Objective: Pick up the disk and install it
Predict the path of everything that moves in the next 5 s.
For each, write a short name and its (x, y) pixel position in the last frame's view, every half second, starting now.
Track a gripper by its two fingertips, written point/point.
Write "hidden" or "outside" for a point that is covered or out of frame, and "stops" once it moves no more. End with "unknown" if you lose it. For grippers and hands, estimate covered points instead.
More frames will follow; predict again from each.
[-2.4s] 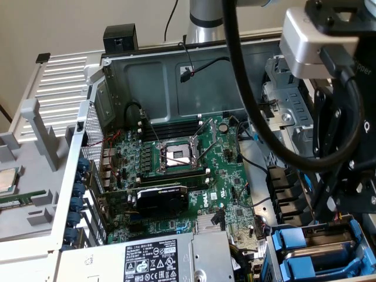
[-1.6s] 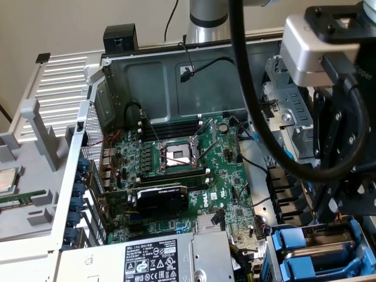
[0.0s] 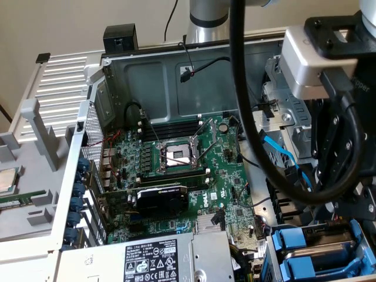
black two-finger gripper: (317, 224)/(324, 227) (317, 226)/(324, 228) (316, 227)/(324, 229) (316, 227)/(323, 230) (315, 228)/(322, 230) (314, 228)/(321, 231) (313, 229)/(320, 232) (313, 231)/(320, 233) stops

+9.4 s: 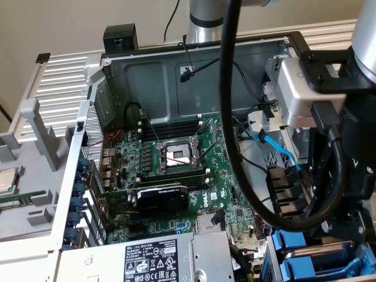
black two-finger gripper: (310, 240)/(317, 242) (311, 236)/(318, 238) (312, 229)/(320, 232) (314, 223)/(321, 225) (315, 221)/(322, 224) (315, 220)/(323, 223) (316, 219)/(323, 221) (317, 218)/(324, 221) (318, 217)/(325, 220) stops

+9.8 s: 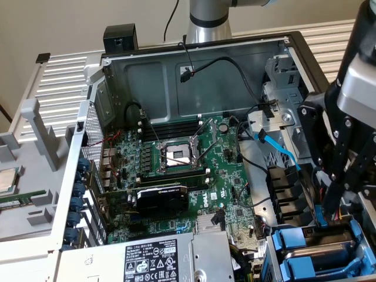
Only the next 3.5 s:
black two-finger gripper: (325, 213)/(331, 214) (326, 212)/(332, 214) (326, 210)/(332, 212) (326, 208)/(332, 210) (326, 207)/(332, 209) (326, 204)/(332, 206) (325, 202)/(331, 204) (325, 200)/(331, 202)

